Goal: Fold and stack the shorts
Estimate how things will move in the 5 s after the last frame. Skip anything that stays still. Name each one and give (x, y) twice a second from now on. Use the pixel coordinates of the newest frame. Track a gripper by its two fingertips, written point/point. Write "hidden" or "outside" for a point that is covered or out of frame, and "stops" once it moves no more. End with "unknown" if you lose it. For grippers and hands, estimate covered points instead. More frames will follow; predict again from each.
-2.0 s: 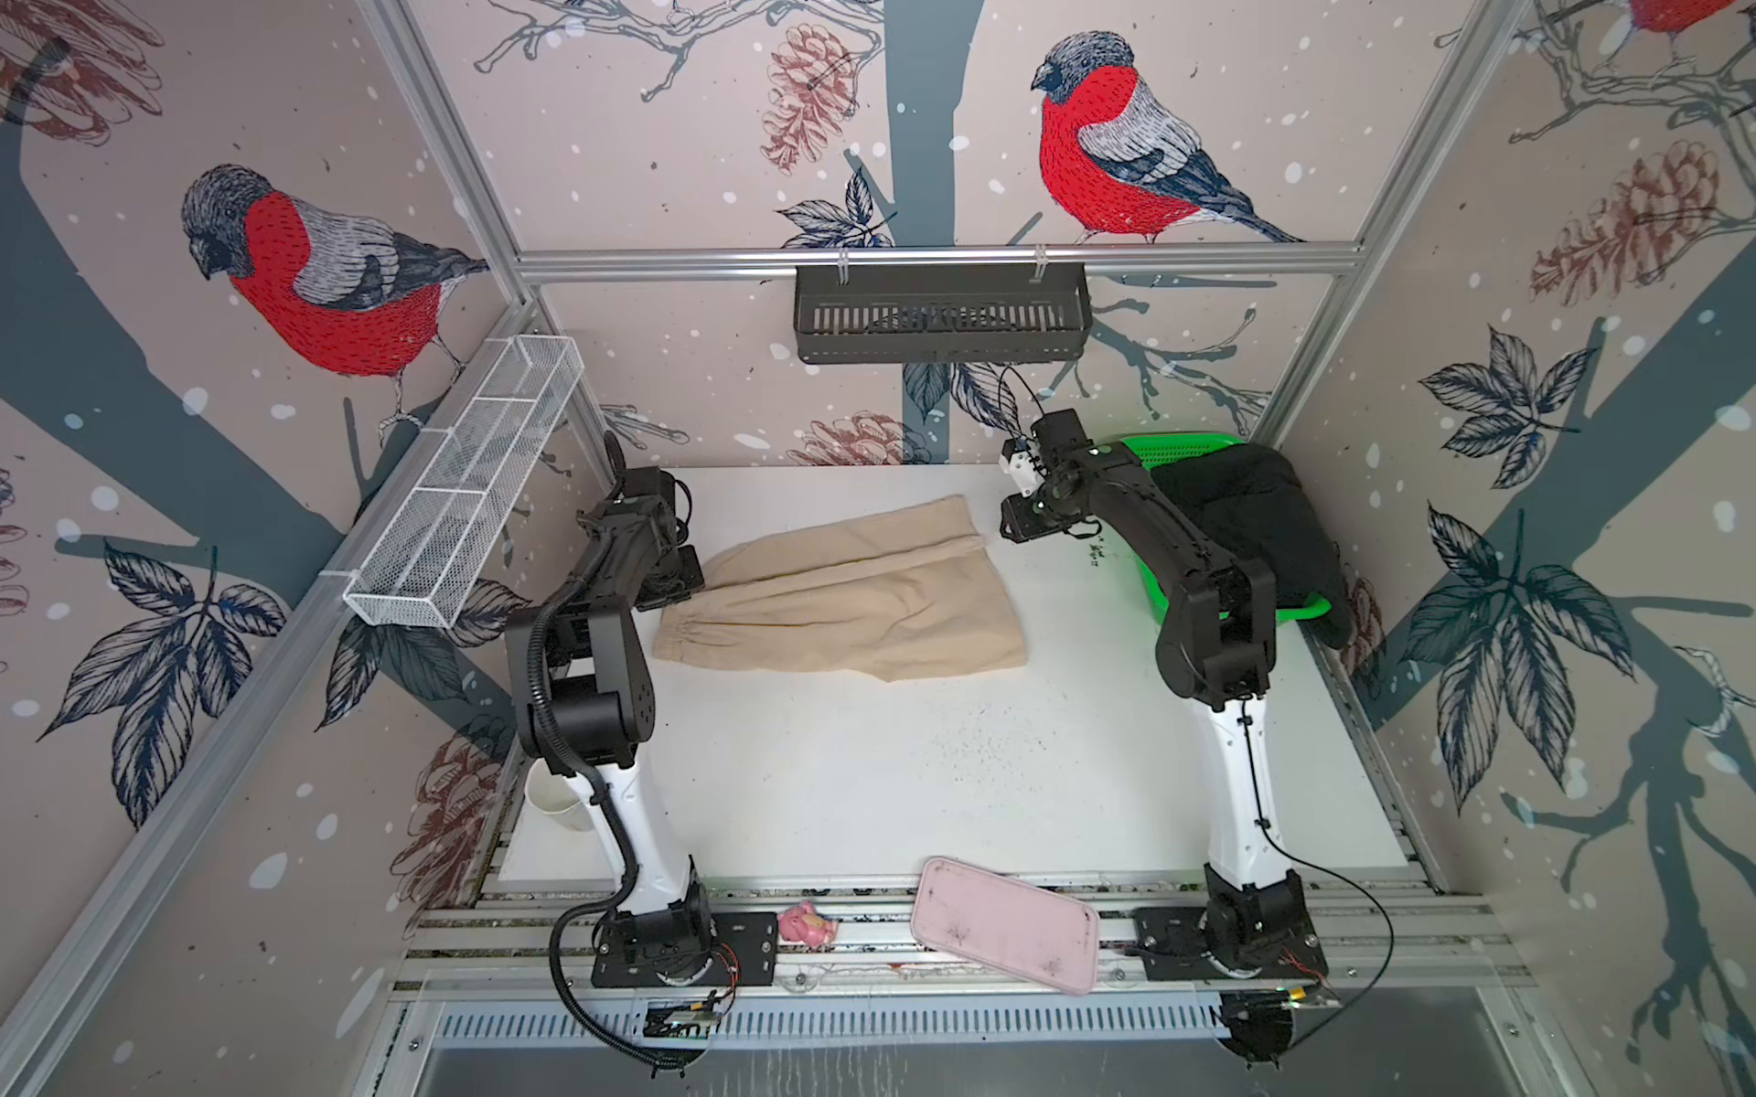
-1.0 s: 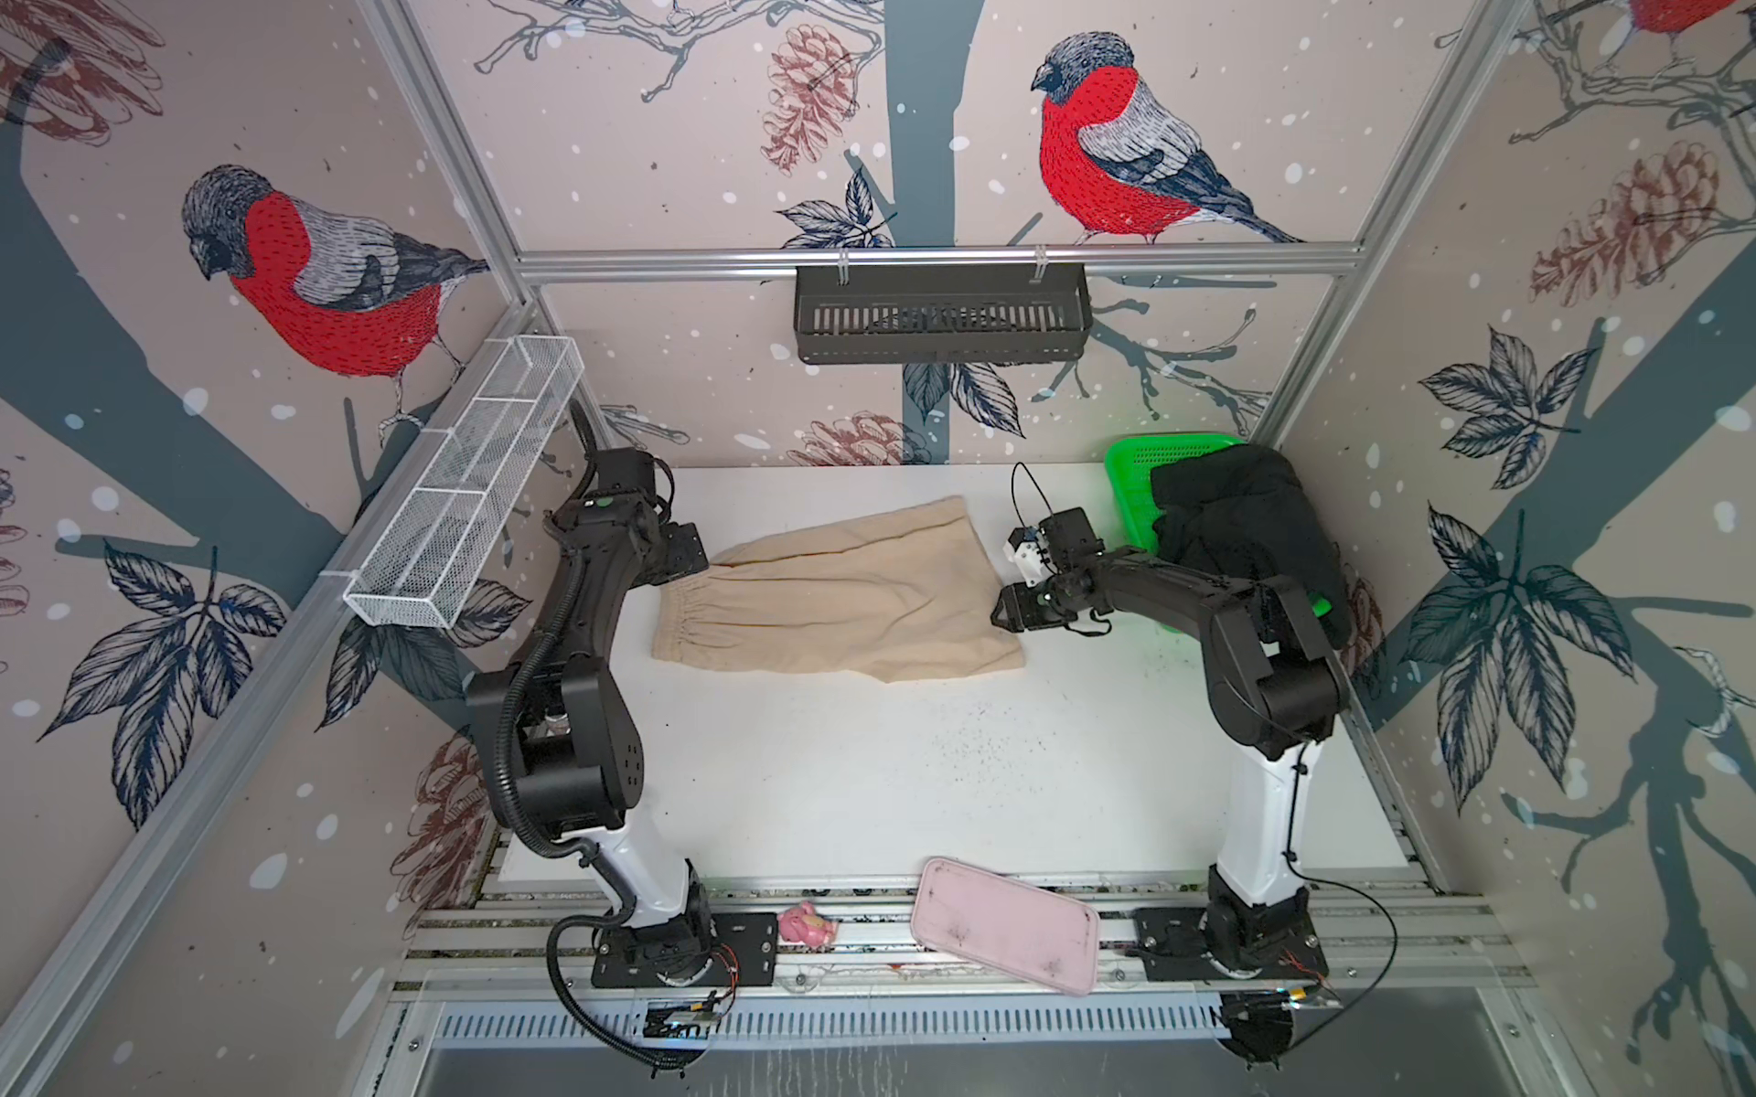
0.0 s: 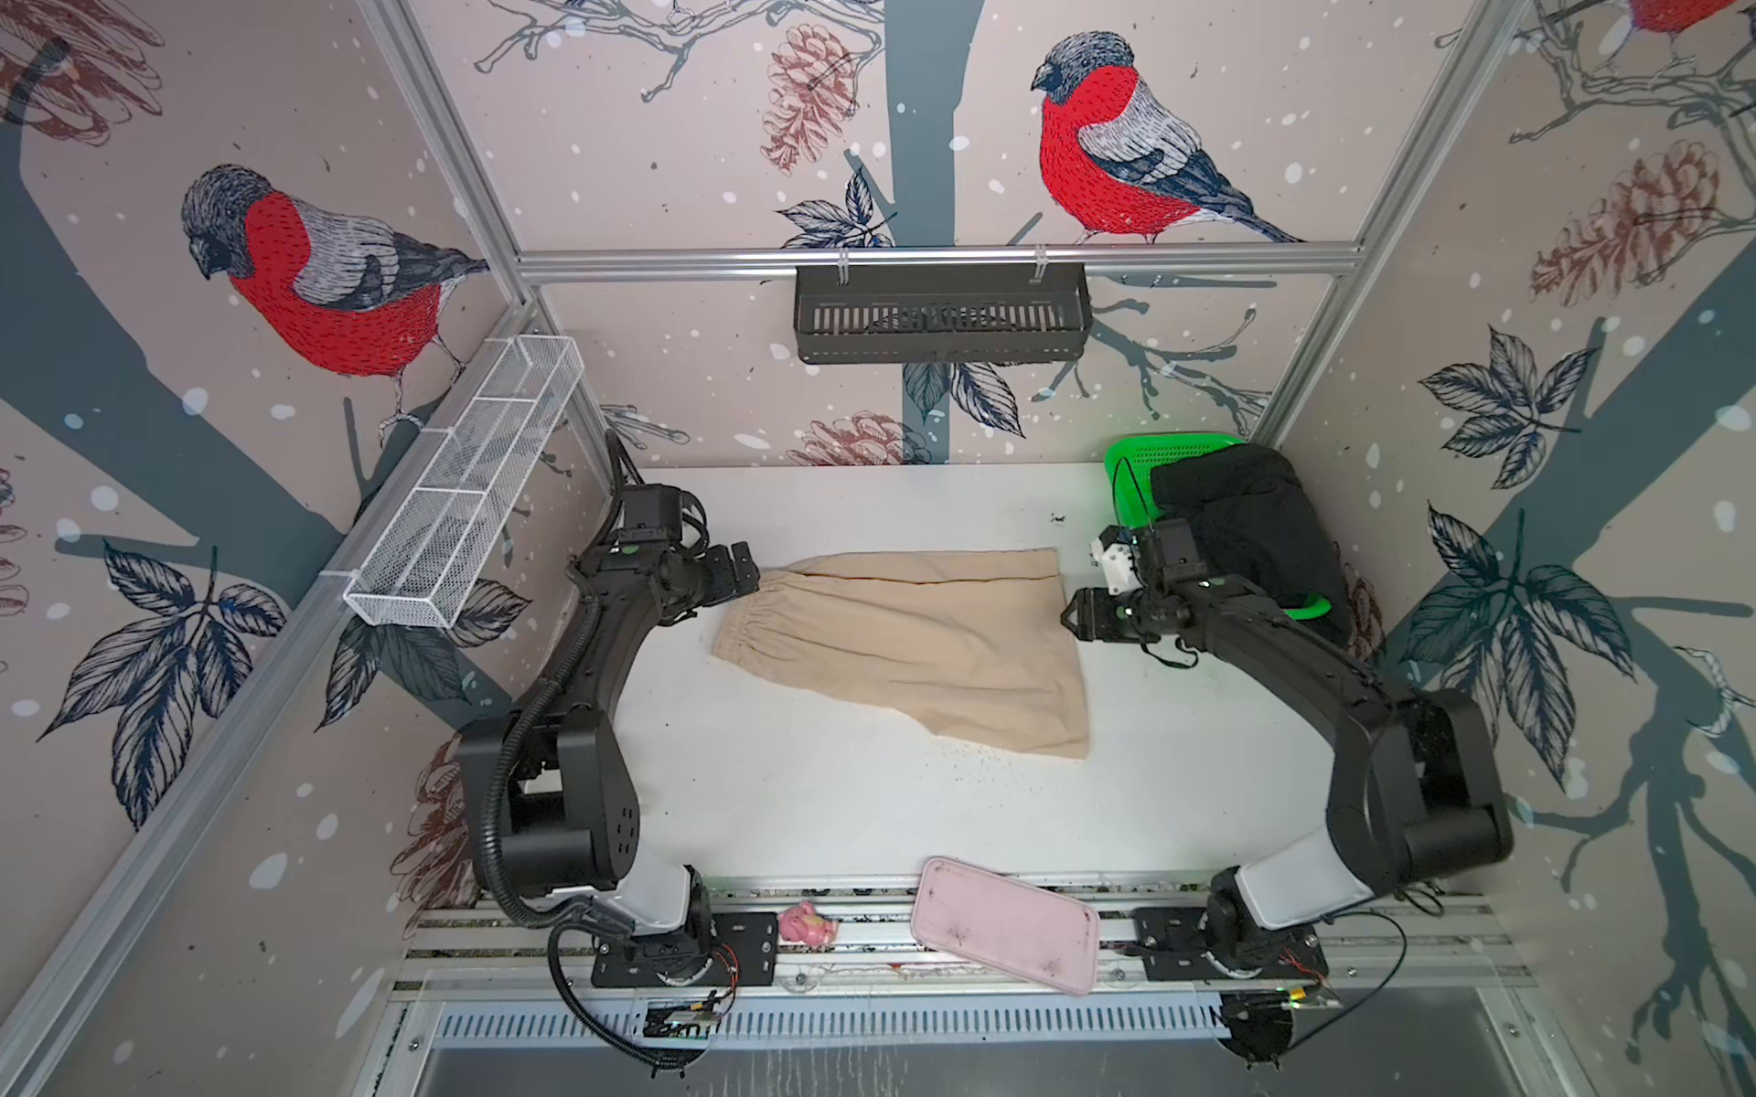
right gripper: (1064, 612)/(1076, 634) (1049, 580)/(1057, 599) (1043, 585)/(1051, 601) (1046, 573)/(1051, 590) stops

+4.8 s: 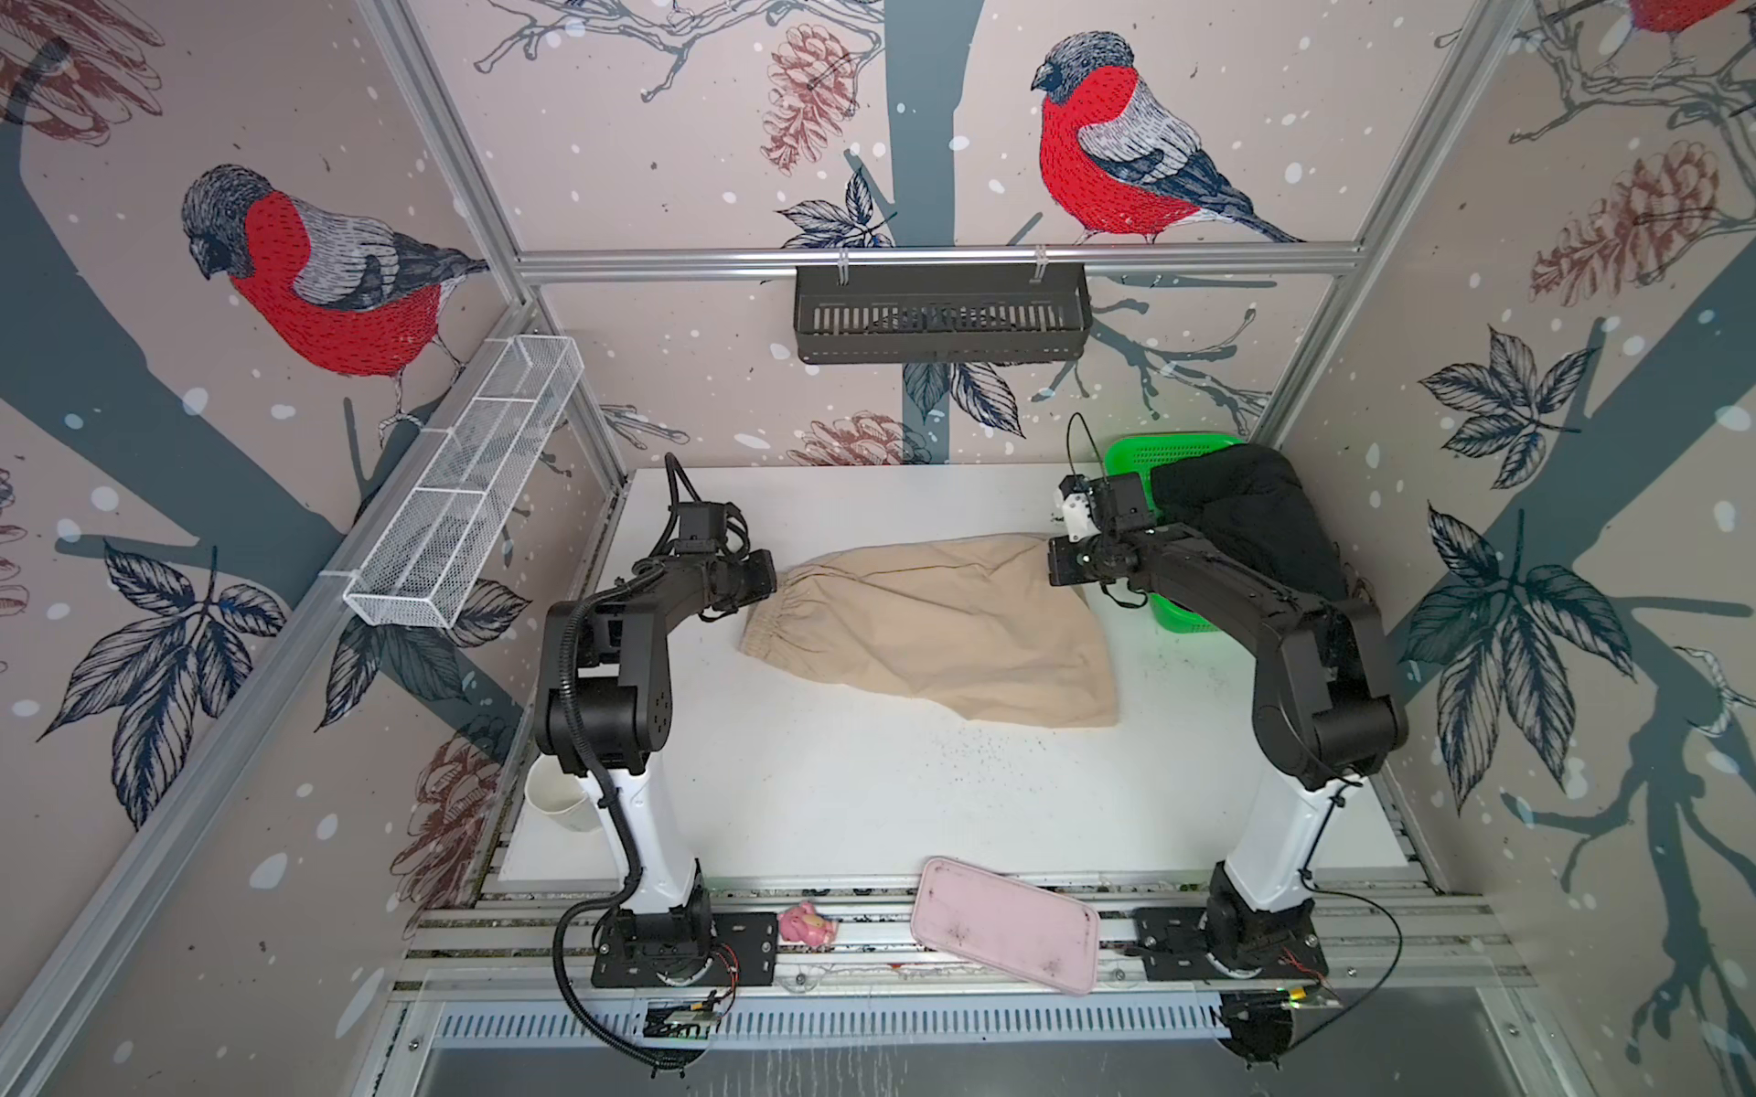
left gripper: (774, 576)/(771, 592) (763, 554)/(763, 573) (761, 562)/(761, 580) (763, 558)/(763, 577) (789, 544)/(791, 569) (825, 559)/(823, 584) (825, 563)/(824, 588) (782, 546)/(787, 575) (739, 539)/(748, 573) (713, 546)/(723, 583) (694, 557)/(705, 595)
right gripper: (1048, 565)/(1054, 581) (1056, 557)/(1062, 573) (1058, 552)/(1063, 568) (1056, 545)/(1063, 564) (1053, 575)/(1062, 600) (1060, 643)/(1066, 669) (994, 655)/(1007, 686) (872, 669)/(898, 700) (817, 700)/(850, 727) (812, 737)/(848, 760) (790, 755)/(808, 778)

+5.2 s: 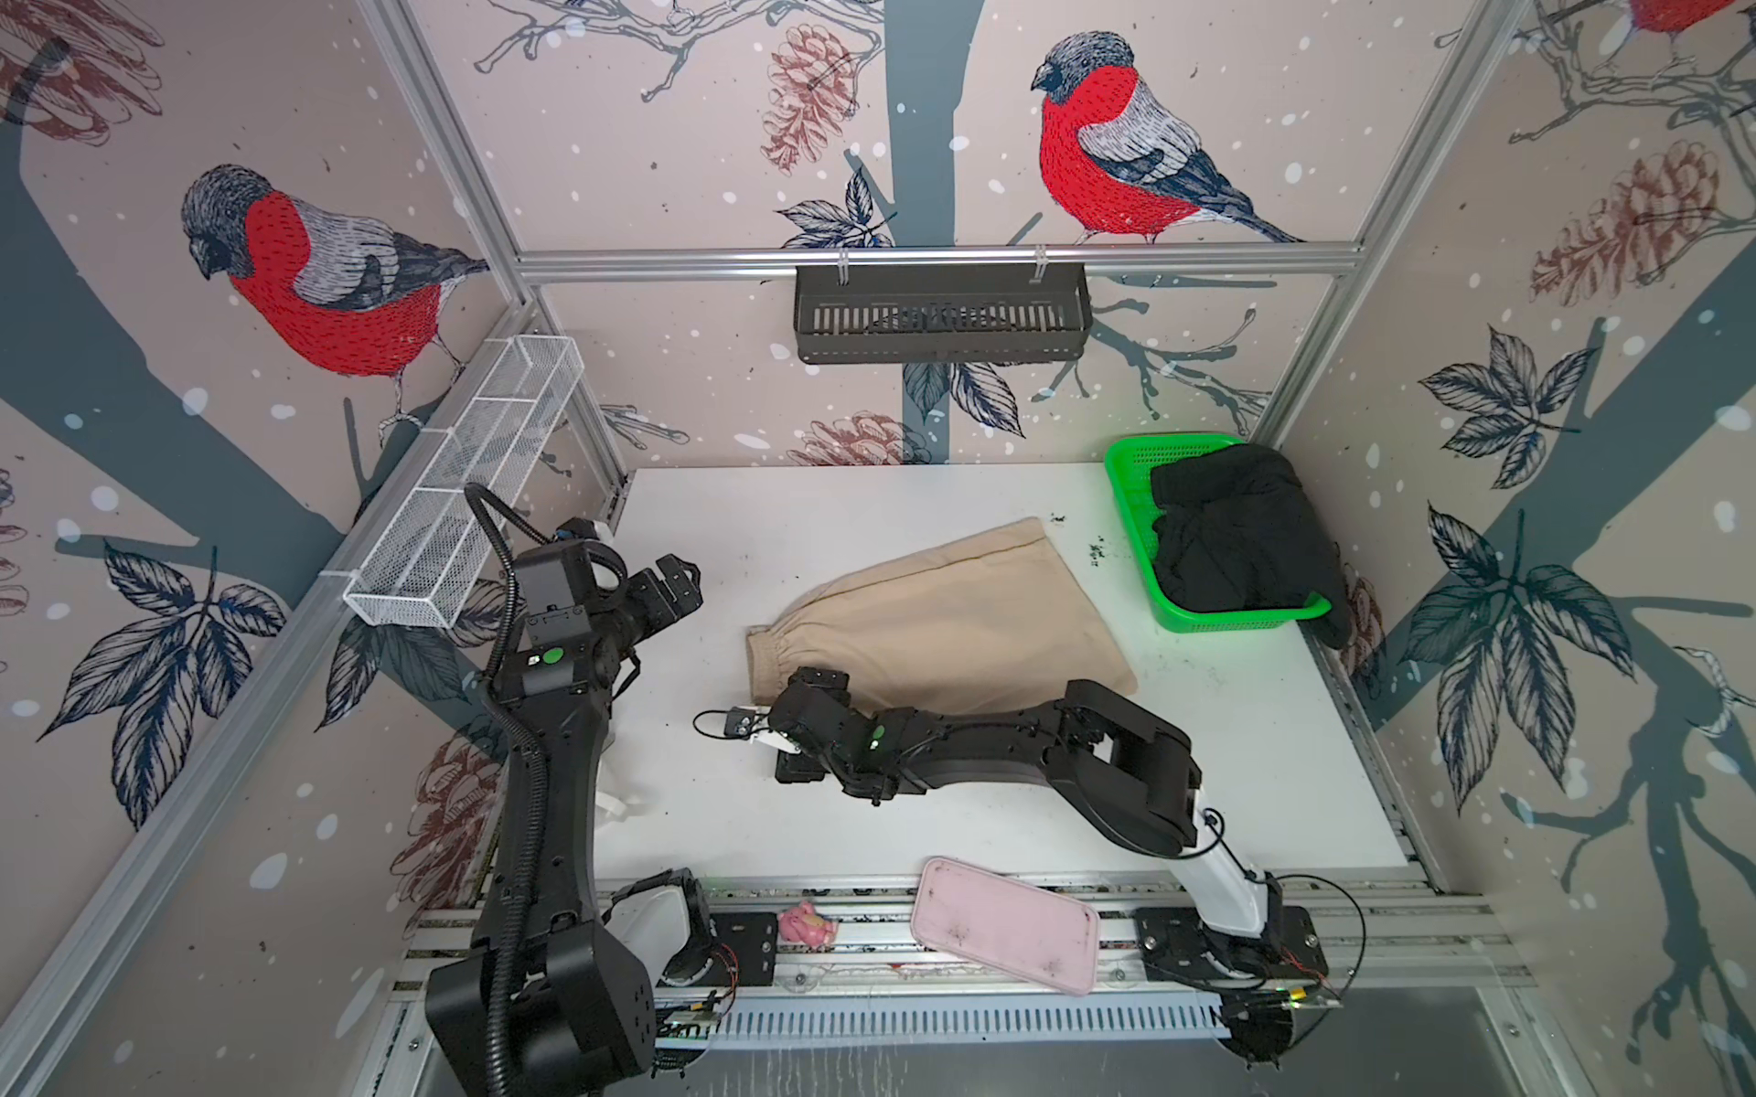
beige shorts: (952, 628) (952, 628) (958, 623) (960, 621) (960, 620) (956, 621) (934, 623) (889, 623) (861, 626) (861, 635) (866, 644)
left gripper: (689, 562)/(700, 601) (686, 554)/(697, 595) (691, 573)/(702, 612) (719, 608)/(734, 629) (751, 626)/(766, 640) (772, 635)/(782, 649) (767, 626)/(772, 640) (735, 586)/(739, 602) (724, 557)/(727, 573) (744, 543)/(747, 559) (782, 538)/(783, 554)
right gripper: (777, 757)/(782, 782) (782, 735)/(790, 754) (798, 727)/(807, 746) (812, 723)/(834, 744) (818, 721)/(847, 743) (818, 725)/(848, 747) (821, 730)/(852, 753) (831, 730)/(861, 755) (857, 731)/(886, 759) (908, 735)/(933, 766) (949, 739)/(971, 774)

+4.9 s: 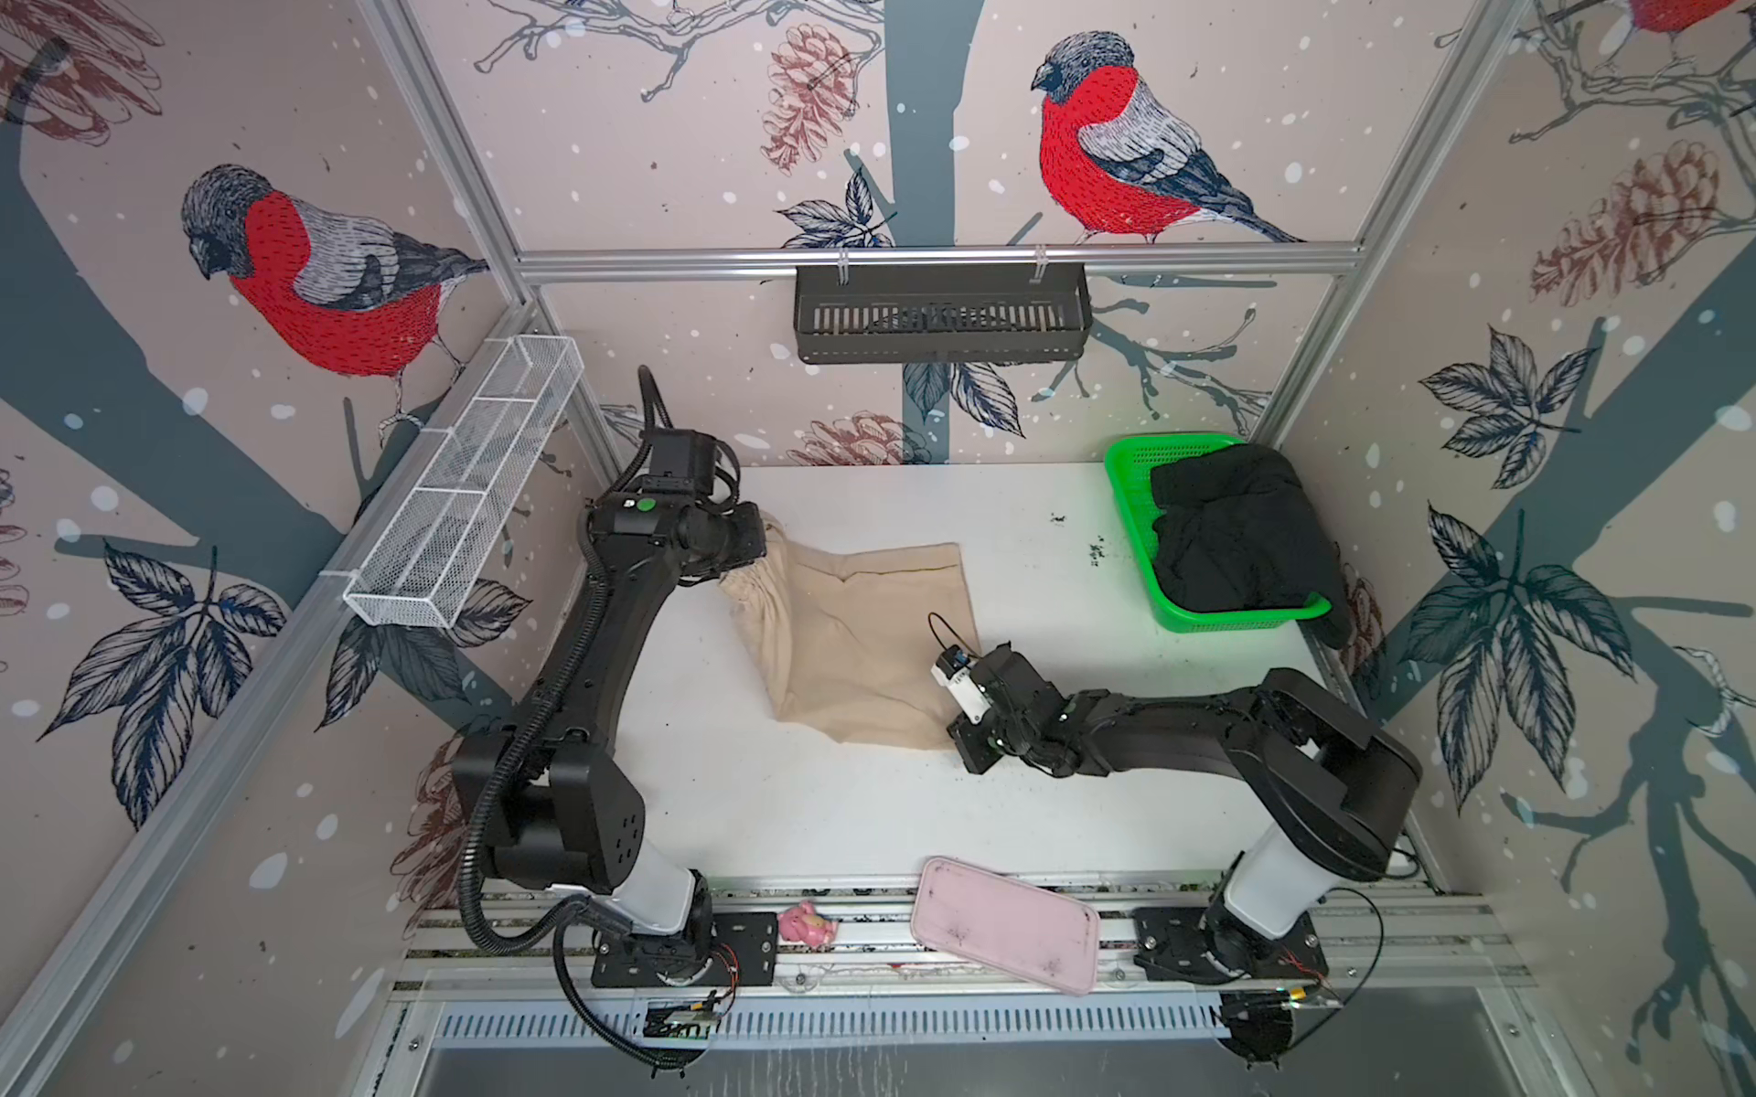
beige shorts: (861, 642) (882, 653) (885, 657) (891, 654) (894, 651) (895, 650) (872, 635) (845, 616) (818, 598) (793, 579) (768, 559)
left gripper: (760, 532)/(763, 548) (859, 563)/(855, 579) (914, 606)/(904, 620) (964, 606)/(958, 637) (888, 559)/(889, 597) (841, 588)/(843, 629) (815, 592)/(818, 633) (792, 586)/(795, 625) (768, 579)/(771, 617) (808, 584)/(807, 623) (848, 590)/(842, 628)
right gripper: (949, 738)/(971, 771) (944, 742)/(968, 784) (930, 739)/(964, 782) (934, 733)/(972, 775) (944, 666)/(981, 716) (953, 703)/(978, 742) (924, 704)/(945, 739) (886, 689)/(906, 723) (848, 675)/(867, 708) (925, 661)/(948, 706) (1001, 647)/(1029, 705)

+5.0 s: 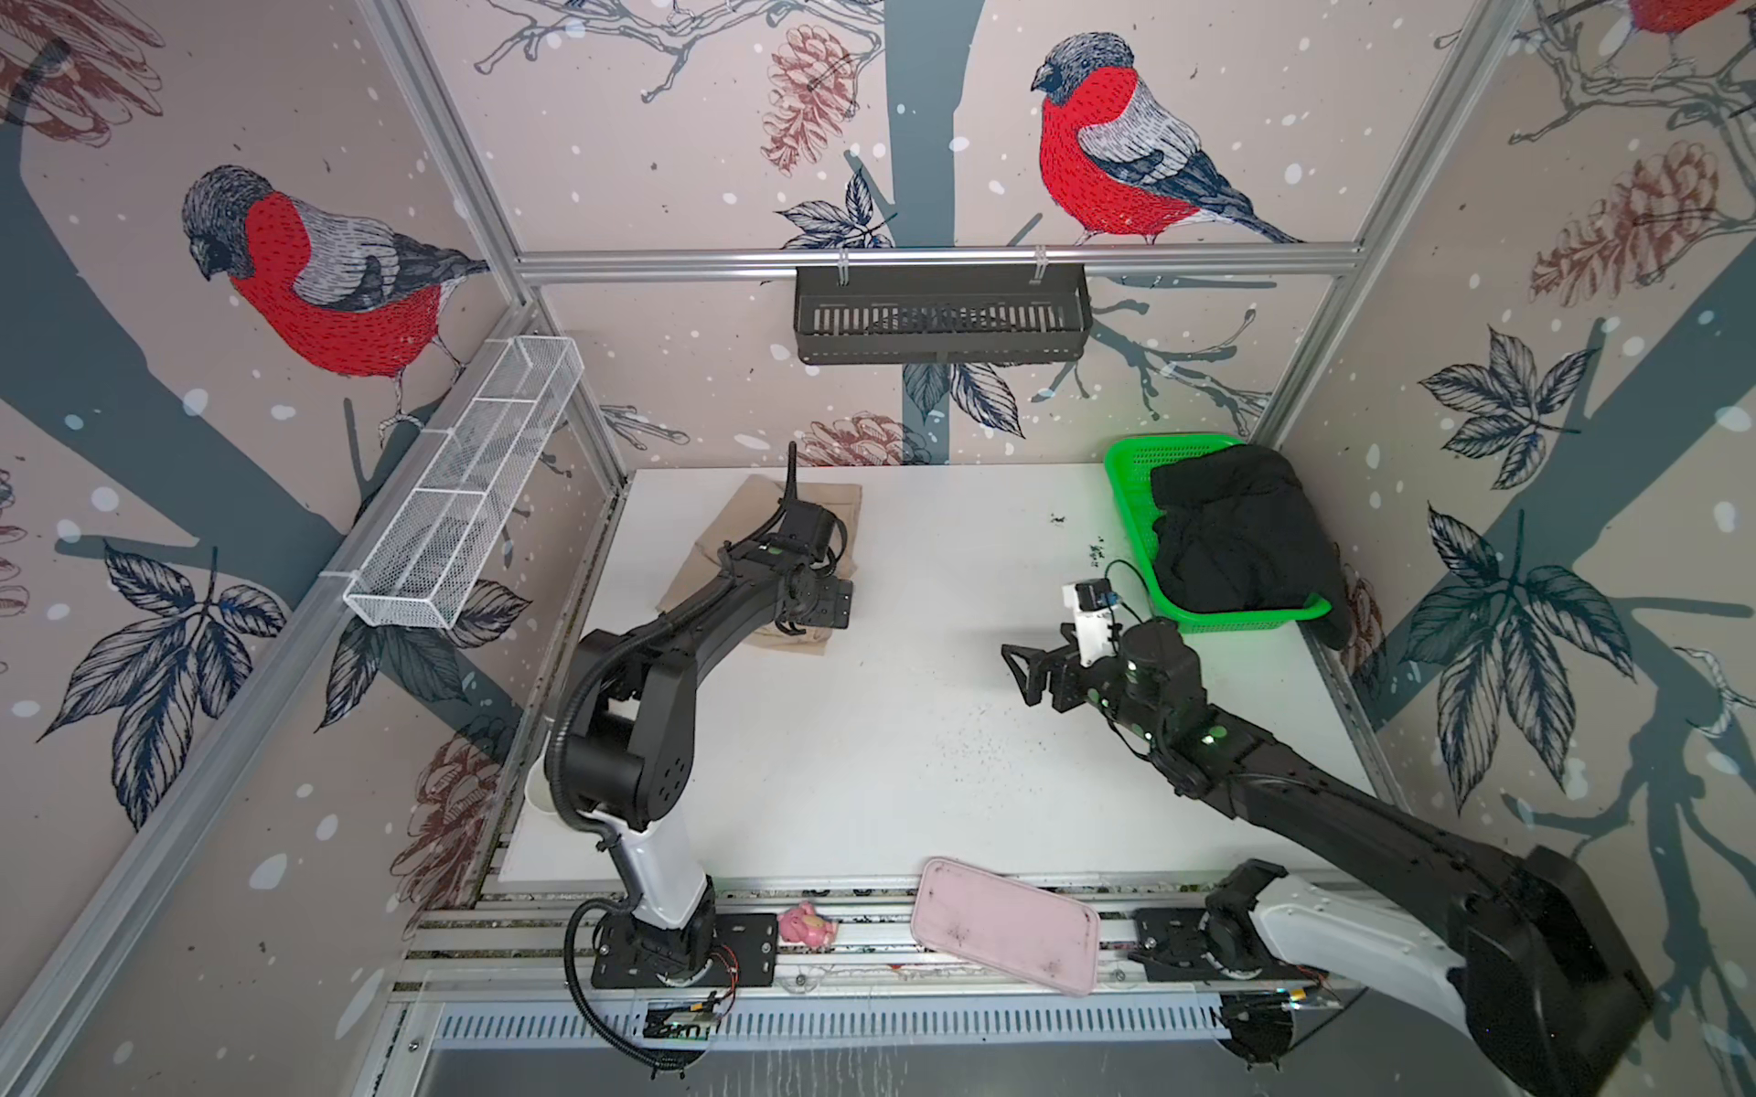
beige shorts: (768, 559) (741, 547) (713, 534) (695, 525) stops
green plastic basket: (1210, 532) (1210, 532) (1210, 532) (1210, 532) (1210, 532) (1209, 532) (1208, 532) (1199, 525) (1192, 524) (1191, 527) (1175, 531)
left gripper: (848, 590)/(842, 628) (829, 578)/(822, 610) (810, 566)/(802, 592) (804, 557)/(797, 584) (817, 550)/(816, 591) (825, 545)/(822, 594) (837, 544)/(833, 591) (823, 540)/(819, 586) (808, 541)/(805, 586) stops
right gripper: (1001, 647)/(1029, 705) (1011, 645)/(1037, 701) (1020, 643)/(1046, 696) (1048, 607)/(1067, 658) (1102, 520)/(1106, 567) (1141, 509)/(1137, 552) (1155, 541)/(1154, 575) (1146, 551)/(1147, 579) (1142, 548)/(1147, 576) (1154, 529)/(1158, 555) (1178, 488)/(1181, 512)

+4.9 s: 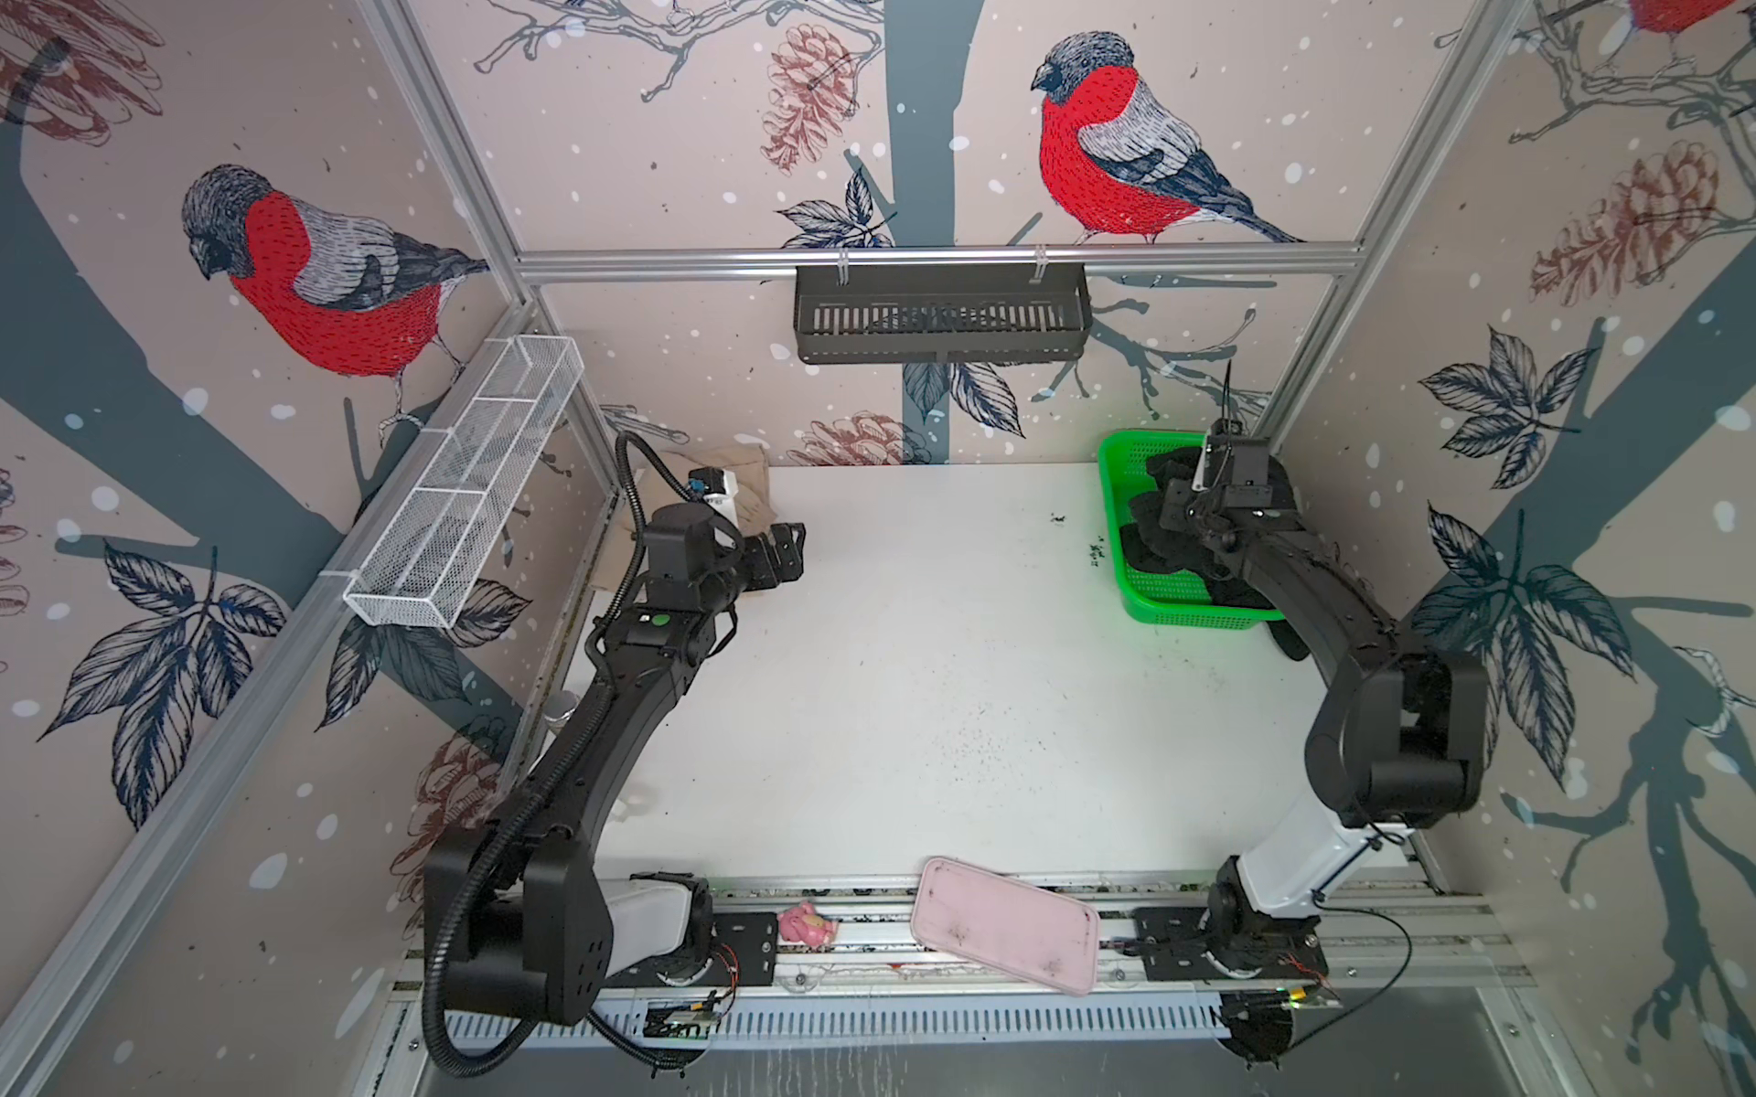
black shorts: (1218, 529) (1196, 491) (1036, 492) (890, 526) (867, 599) (886, 612) stops
green plastic basket: (1191, 527) (1111, 548) (1094, 552) (1079, 553) (1076, 551) (1076, 551) (1084, 551) (1131, 551) (1170, 551) (1179, 548) (1206, 544)
left gripper: (804, 529)/(801, 576) (812, 535)/(804, 590) (792, 532)/(793, 591) (771, 541)/(779, 599) (768, 572)/(775, 623) (782, 581)/(787, 639) (787, 587)/(793, 642) (792, 587)/(796, 642) (796, 588)/(799, 643) (801, 594)/(804, 648) (817, 584)/(819, 628)
right gripper: (1163, 502)/(1166, 527) (1237, 433)/(1240, 455) (1099, 429)/(1100, 451) (966, 452)/(969, 473) (915, 513)/(924, 538) (925, 529)/(936, 565) (944, 570)/(958, 603) (1003, 573)/(1014, 611) (1056, 573)/(1063, 613) (1082, 562)/(1085, 600) (1108, 555)/(1111, 593)

